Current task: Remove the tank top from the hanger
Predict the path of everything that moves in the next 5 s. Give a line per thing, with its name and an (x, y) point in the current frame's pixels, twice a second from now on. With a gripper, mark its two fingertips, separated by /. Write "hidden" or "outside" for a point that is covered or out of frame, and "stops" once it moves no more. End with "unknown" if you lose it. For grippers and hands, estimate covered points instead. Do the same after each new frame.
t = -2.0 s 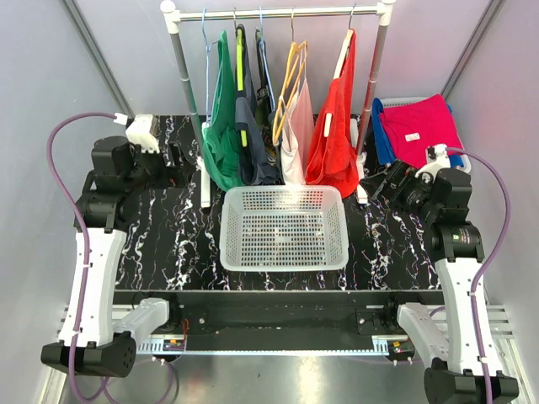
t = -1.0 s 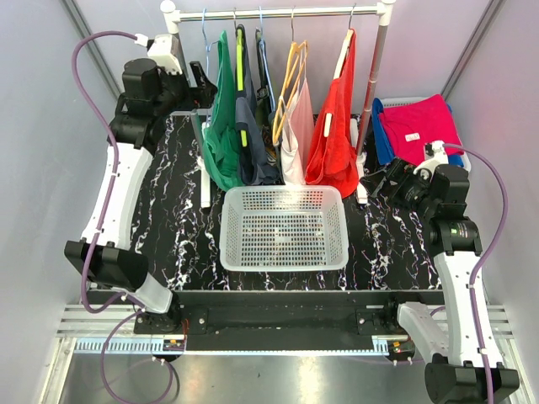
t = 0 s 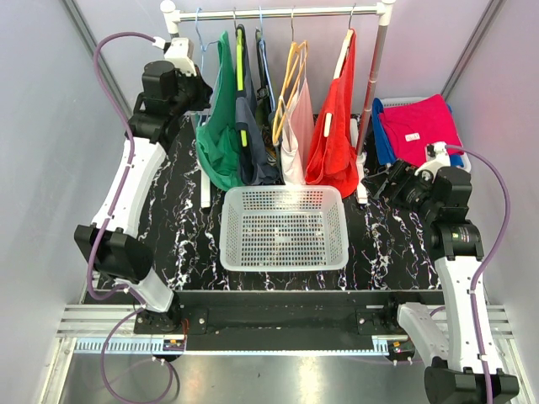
green tank top: (220, 130) (213, 123) (201, 133) (181, 138) (216, 126) (247, 160) (248, 182) (258, 158) (268, 145) (264, 162) (259, 180)
light blue wire hanger: (205, 74) (195, 66) (176, 66) (132, 50) (148, 27) (187, 56) (210, 55) (227, 22) (234, 24) (239, 60) (245, 95)
robot's left gripper: (210, 90)/(210, 90) (202, 71)/(202, 71) (175, 92)/(175, 92) (123, 77)/(123, 77) (119, 28)/(119, 28) (86, 13)/(86, 13) outside outside outside outside (186, 40)/(186, 40)
robot's right gripper: (364, 181)/(382, 188) (365, 181)/(383, 188) (367, 179)/(384, 185) (365, 179)/(383, 185) (360, 178)/(382, 182) (346, 178)/(356, 165) (336, 201)/(343, 180) (340, 211)/(348, 186) (337, 201)/(347, 180) (344, 164)/(346, 162) (342, 156)/(357, 146)

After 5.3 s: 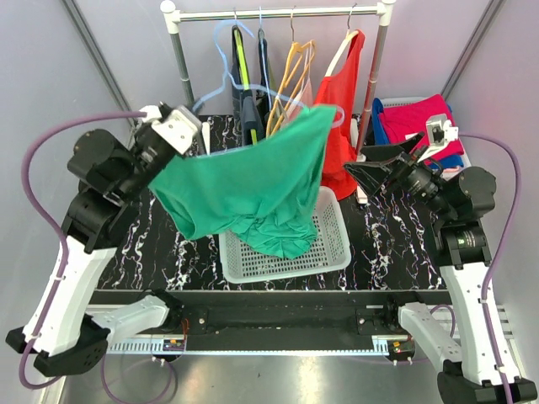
green tank top: (257, 189) (260, 200) (261, 199) (262, 197) (266, 198) (269, 201) (269, 204) (268, 207) (279, 205) stops
light blue wire hanger: (248, 114) (260, 133) (265, 133) (266, 131) (262, 136) (265, 136) (277, 121) (290, 106) (361, 91) (372, 84) (382, 78)
robot's left gripper: (203, 103)/(203, 103) (226, 128)/(226, 128) (234, 126)/(234, 126) (234, 123)/(234, 123) (227, 129)/(227, 129) (229, 145)/(229, 145) (225, 145)/(225, 145) (239, 111)/(239, 111) (309, 94)/(309, 94) (341, 95)/(341, 95) (330, 81)/(330, 81)
robot's right gripper: (345, 162)/(361, 148) (341, 169)/(355, 156) (333, 171)/(339, 164) (336, 168)/(336, 168) (371, 157)/(371, 157) (390, 155)/(390, 155) (399, 158)/(399, 158) (374, 167)/(374, 167) (355, 172)/(362, 169) (342, 178)/(357, 164) (295, 182)/(313, 162)

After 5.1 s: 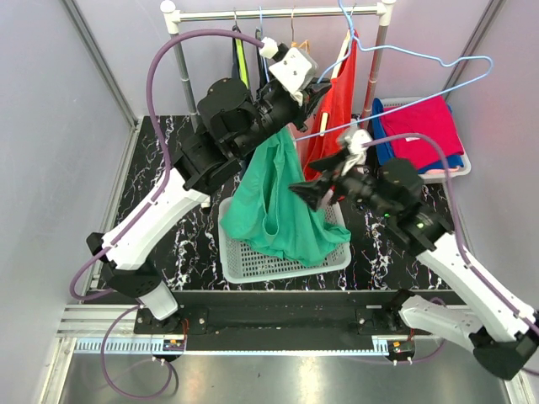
green tank top: (278, 209) (274, 210) (265, 231) (275, 231) (281, 234) (280, 240) stops
light blue wire hanger: (383, 77) (366, 77) (351, 88) (308, 93) (243, 101) (177, 115) (182, 119) (185, 90) (195, 75) (191, 68) (187, 63)
robot's left gripper: (327, 82)/(327, 82) (310, 84)/(310, 84) (306, 93)/(306, 93) (282, 83)/(282, 83) (198, 117)/(198, 117) (132, 134)/(132, 134) (150, 143)/(150, 143) (158, 112)/(158, 112) (170, 92)/(170, 92) (167, 85)/(167, 85) (163, 75)/(163, 75)
robot's right gripper: (290, 185)/(309, 164) (272, 179)/(292, 160) (232, 198)/(234, 195) (250, 200)/(251, 199) (309, 193)/(310, 192) (307, 211)/(316, 207) (306, 214)/(327, 207) (308, 212)/(329, 206) (305, 213)/(326, 207) (303, 216)/(324, 209) (301, 218)/(321, 210)

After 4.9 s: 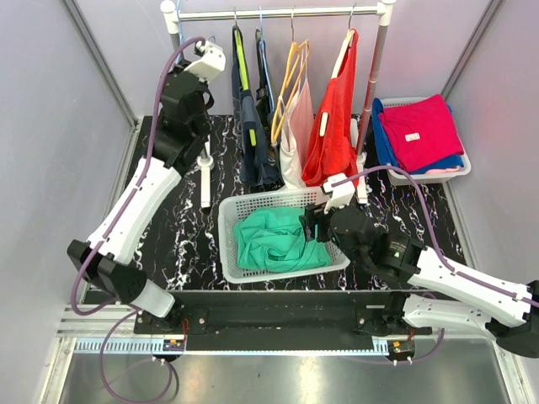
light blue wire hanger: (188, 63) (189, 64) (193, 67) (196, 70) (198, 72) (199, 72) (199, 72) (199, 72) (199, 72) (197, 72) (194, 86)
navy tank top: (252, 130) (252, 130) (252, 130) (252, 130) (252, 130) (252, 130) (252, 130) (251, 130) (251, 126) (248, 120) (243, 122)
lime green hanger: (244, 77) (244, 77) (244, 77) (244, 77) (244, 77) (244, 77) (244, 77) (242, 77) (238, 75) (234, 71) (229, 74)
robot's left gripper: (164, 77)/(164, 77) (166, 81)/(166, 81) (172, 89)/(172, 89) (158, 84)/(192, 99) (139, 63)/(189, 71) (208, 78)/(246, 86) (208, 66)/(247, 68) (218, 77)/(250, 79) (231, 80)/(237, 80) (232, 79)/(235, 79) (220, 74)/(223, 75)

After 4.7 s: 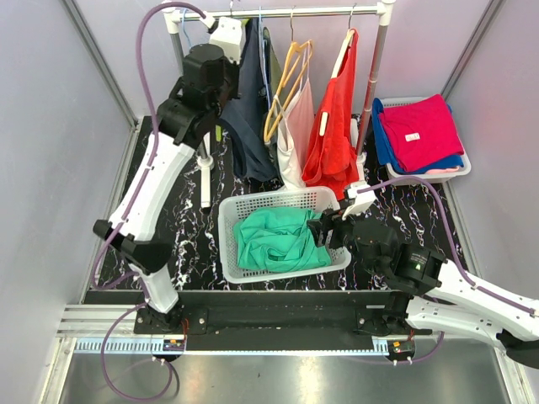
light blue wire hanger: (195, 72) (193, 99) (192, 111) (190, 97) (186, 82) (185, 77) (185, 83) (187, 84) stops
navy tank top: (247, 118) (240, 126) (236, 132) (234, 128) (239, 119) (246, 114) (234, 123) (229, 130) (220, 139) (223, 128) (225, 117)
lime green hanger: (232, 69) (226, 80) (223, 87) (220, 79) (227, 69) (235, 65) (223, 75) (215, 84) (202, 94) (192, 72) (182, 49)
metal clothes rack: (280, 97) (277, 107) (275, 112) (272, 106) (270, 101) stops
robot's left gripper: (227, 72)/(230, 73) (219, 82)/(222, 83) (213, 96)/(216, 97) (209, 85)/(213, 86) (220, 73)/(223, 73) (226, 74)/(229, 75) (209, 84)/(212, 85) (204, 94)/(208, 96) (189, 112)/(192, 114) (181, 115)/(185, 116) (167, 102)/(170, 104)
robot's right gripper: (309, 222)/(329, 216) (310, 222)/(329, 216) (310, 221)/(330, 215) (311, 221)/(331, 216) (312, 221)/(332, 215) (312, 219)/(333, 214) (313, 219)/(334, 214) (315, 219)/(335, 214) (317, 219)/(337, 214) (319, 220)/(339, 215) (321, 220)/(342, 215)

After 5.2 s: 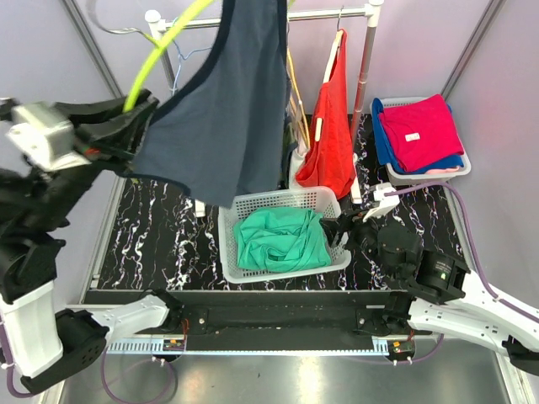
navy tank top: (226, 114) (269, 151) (279, 150) (275, 113) (267, 110) (265, 132) (265, 206) (265, 219) (265, 219) (265, 219) (291, 219)
lime green hanger: (179, 42) (210, 30) (245, 49) (213, 8) (208, 6) (221, 36) (256, 148) (259, 166) (259, 167) (260, 168) (264, 173)
robot's left gripper: (153, 91)/(157, 95) (162, 88)/(166, 92) (189, 77)/(193, 80) (159, 25)/(164, 29) (145, 10)/(151, 13) (170, 70)/(174, 73) (214, 163)/(216, 166) (222, 174)/(223, 177) (223, 176)/(225, 179) stops
robot's right gripper: (321, 220)/(343, 215) (327, 219)/(349, 214) (329, 217)/(351, 212) (329, 215)/(352, 210) (329, 215)/(352, 210) (329, 216)/(352, 211) (331, 210)/(354, 204) (311, 204)/(335, 196) (299, 198)/(323, 188) (309, 192)/(309, 191) (368, 189)/(368, 189)

